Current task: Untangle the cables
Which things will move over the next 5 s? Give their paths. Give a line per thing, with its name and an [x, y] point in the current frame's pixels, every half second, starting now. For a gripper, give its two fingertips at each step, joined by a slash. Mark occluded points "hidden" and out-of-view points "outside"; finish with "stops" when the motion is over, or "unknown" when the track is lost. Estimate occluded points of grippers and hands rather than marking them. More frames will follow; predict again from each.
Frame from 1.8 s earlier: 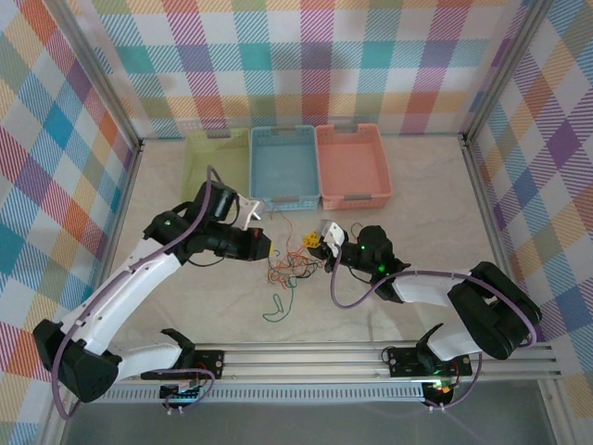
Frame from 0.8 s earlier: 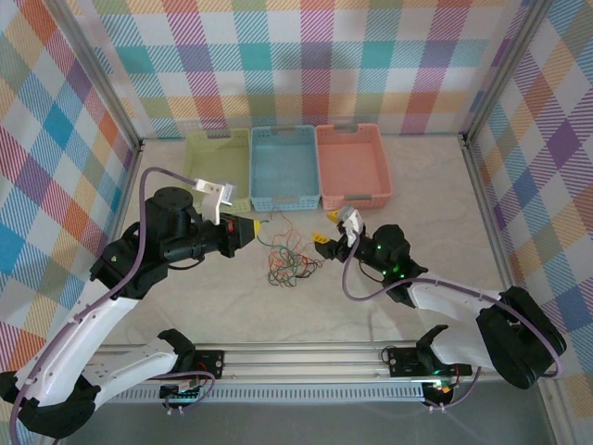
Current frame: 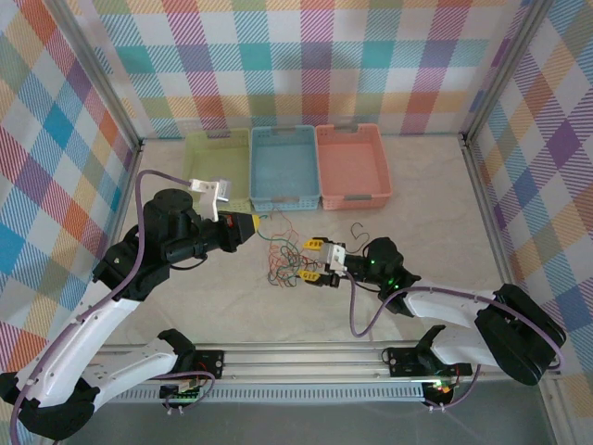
green cable: [284, 248] [284, 248] [284, 247] [329, 220] [339, 200] [296, 234] [279, 260] [271, 280] stops
robot's left gripper: [258, 219]/[258, 219] [261, 220]/[261, 220] [261, 220]/[261, 220] [200, 217]/[200, 217] [181, 224]/[181, 223] [227, 232]/[248, 224] [219, 240]/[242, 227] [228, 255]/[251, 245] [237, 268]/[261, 264] [237, 270]/[260, 268] [240, 270]/[256, 269]
robot's right gripper: [298, 270]/[302, 248] [294, 272]/[297, 256] [296, 260]/[296, 260] [349, 213]/[349, 213] [365, 212]/[366, 211] [327, 230]/[327, 229] [303, 258]/[303, 257] [300, 264]/[300, 264] stops

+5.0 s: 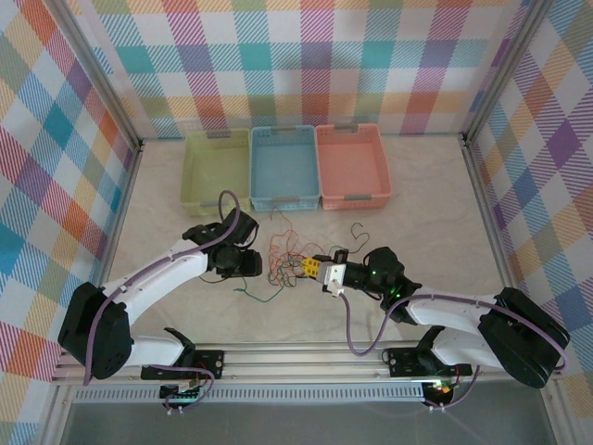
green cable: [271, 282] [271, 281] [270, 281] [270, 280] [270, 280] [270, 279] [271, 280] [272, 280] [270, 279] [270, 242] [271, 236]
robot's left gripper: [240, 270]/[256, 269] [241, 270]/[254, 269] [243, 270]/[252, 269] [241, 269]/[252, 268] [232, 264]/[256, 262] [235, 267]/[257, 265] [240, 268]/[251, 267] [242, 267]/[246, 267] [238, 262]/[239, 262] [196, 244]/[197, 244] [186, 246]/[186, 246]
robot's right gripper: [302, 264]/[302, 263] [303, 263]/[303, 262] [303, 262]/[303, 261] [303, 261]/[303, 261] [303, 261]/[303, 261] [304, 260]/[304, 259] [304, 260]/[304, 259] [304, 260]/[304, 259] [305, 259]/[305, 258] [339, 223]/[339, 222] [351, 218]/[352, 218]

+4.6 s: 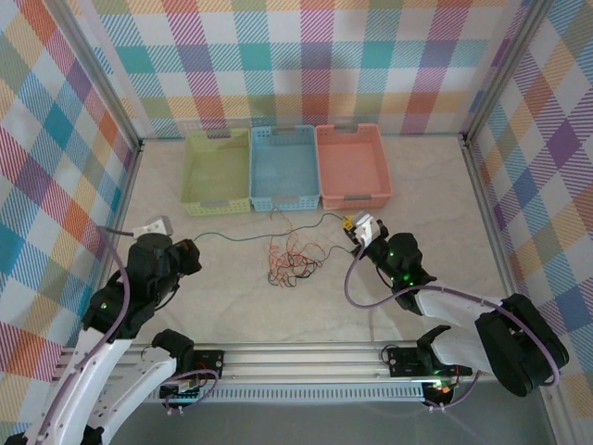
green cable: [270, 233] [272, 237] [274, 241] [276, 249] [268, 261] [277, 253] [298, 214] [320, 175] [341, 135] [347, 136] [346, 161]
robot's left gripper: [192, 244]/[192, 244] [185, 246]/[186, 246] [184, 249]/[185, 249] [210, 239]/[210, 239] [238, 239]/[238, 239] [258, 237]/[258, 237] [259, 228]/[263, 226] [232, 214]/[257, 206] [219, 242]/[244, 236] [217, 245]/[243, 240] [220, 246]/[245, 241]
robot's right gripper: [345, 219]/[346, 219] [353, 217]/[353, 217] [355, 215]/[356, 215] [336, 222]/[336, 221] [293, 239]/[293, 238] [280, 235]/[280, 235] [295, 217]/[296, 216] [345, 175]/[346, 174] [373, 147]/[374, 146] [380, 146]/[381, 146] [377, 155]/[390, 154]

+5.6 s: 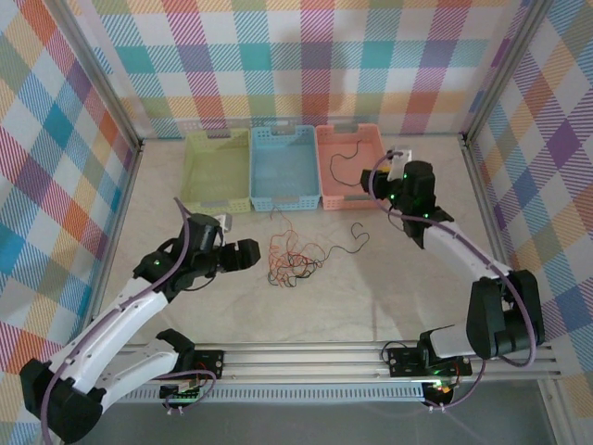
black cable: [330, 252] [330, 252] [330, 252] [328, 250] [324, 245] [320, 240] [332, 216] [336, 206] [335, 206] [328, 212] [319, 221]
black cable: [291, 273] [291, 273] [291, 273] [291, 272] [292, 272] [293, 272] [327, 250] [338, 242] [336, 245] [330, 250] [321, 256]
orange cable bundle: [291, 254] [291, 254] [291, 254] [291, 254] [290, 254] [290, 254] [315, 243] [324, 239] [322, 241] [317, 247] [311, 256]
robot's left gripper: [232, 254]/[256, 250] [247, 252]/[269, 247] [247, 252]/[269, 247] [246, 251]/[268, 246] [246, 250]/[267, 246] [252, 250]/[270, 247] [276, 228]/[292, 231] [310, 210]/[326, 222] [334, 200]/[346, 212] [340, 203]/[343, 205] [334, 201]/[334, 201]
robot's right gripper: [364, 171]/[378, 170] [347, 217]/[360, 218] [360, 229]/[376, 233] [358, 235]/[362, 236] [347, 223]/[348, 223] [339, 209]/[340, 209] [339, 180]/[339, 179] [337, 176]/[337, 176] [335, 175]/[335, 175] [334, 176]/[334, 176] [330, 180]/[338, 173]

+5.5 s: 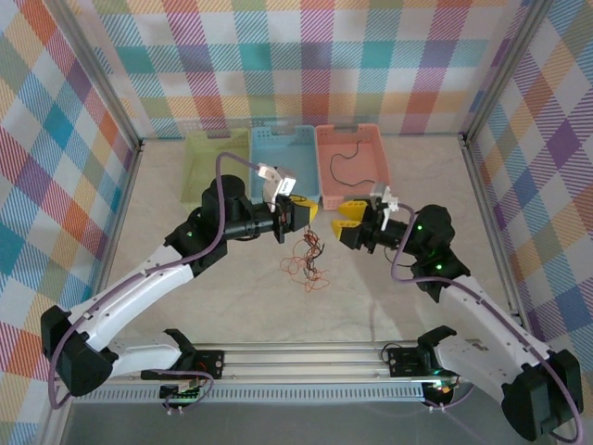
black cable: [309, 230] [305, 252] [303, 261] [295, 246] [283, 236] [271, 228] [259, 220] [274, 219] [274, 222] [273, 224] [262, 226]
black cable: [311, 261] [305, 275] [300, 283] [292, 270] [280, 262] [266, 256] [252, 250] [281, 245] [278, 247] [274, 250] [276, 256]
orange cable bundle: [305, 265] [302, 273] [303, 285] [299, 271] [287, 264] [273, 259] [259, 253] [286, 246] [288, 253] [287, 255] [290, 258]
robot's left gripper: [317, 208]/[318, 208] [315, 236]/[315, 236] [314, 244]/[314, 245] [308, 232]/[308, 233] [274, 194]/[274, 194] [260, 188]/[260, 188] [271, 190]/[272, 190] [274, 191]/[275, 192] [275, 194]/[276, 194] [276, 197]/[277, 197] [255, 195]/[255, 195]
robot's right gripper: [332, 223]/[338, 209] [317, 254]/[318, 229] [311, 262]/[309, 243] [309, 241]/[309, 240] [325, 221]/[325, 220] [321, 221]/[321, 220] [312, 248]/[317, 229] [297, 255]/[301, 236] [287, 244]/[290, 229] [281, 242]/[281, 241] [291, 251]/[291, 250]

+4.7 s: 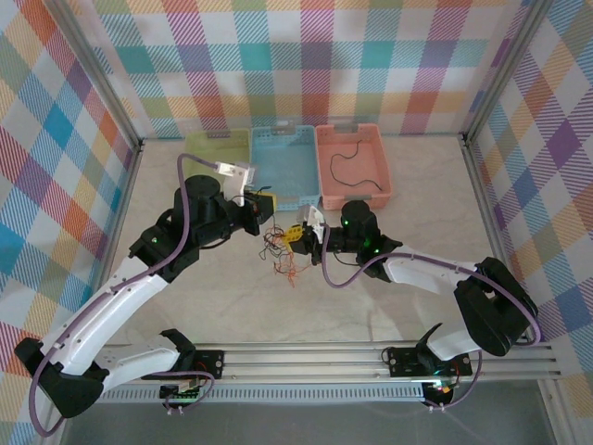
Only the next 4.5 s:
black cable: [272, 224] [256, 227] [259, 221] [250, 219] [242, 217] [242, 213] [243, 209] [215, 199] [180, 187] [209, 156]
black cable: [273, 251] [278, 259] [286, 257] [273, 259] [262, 262] [263, 262] [263, 263] [271, 259] [281, 253] [282, 253]
orange cable bundle: [286, 255] [293, 260] [305, 253] [296, 255] [288, 257] [289, 258] [289, 259] [297, 250] [307, 239] [309, 237]
robot's left gripper: [274, 197]/[274, 197] [232, 189]/[233, 189] [211, 188]/[212, 188] [197, 183]/[198, 183] [227, 175]/[228, 175] [226, 164]/[227, 164] [223, 158]/[224, 158] [189, 133]/[189, 134] [146, 114]/[147, 114] [172, 104]/[173, 104]
robot's right gripper: [282, 240]/[282, 239] [300, 253]/[300, 252] [317, 238]/[318, 238] [316, 234]/[321, 230] [311, 246]/[320, 236] [287, 259]/[292, 243] [285, 257]/[286, 256] [310, 243]/[311, 243] [326, 234]/[326, 234] [324, 235]/[337, 227]

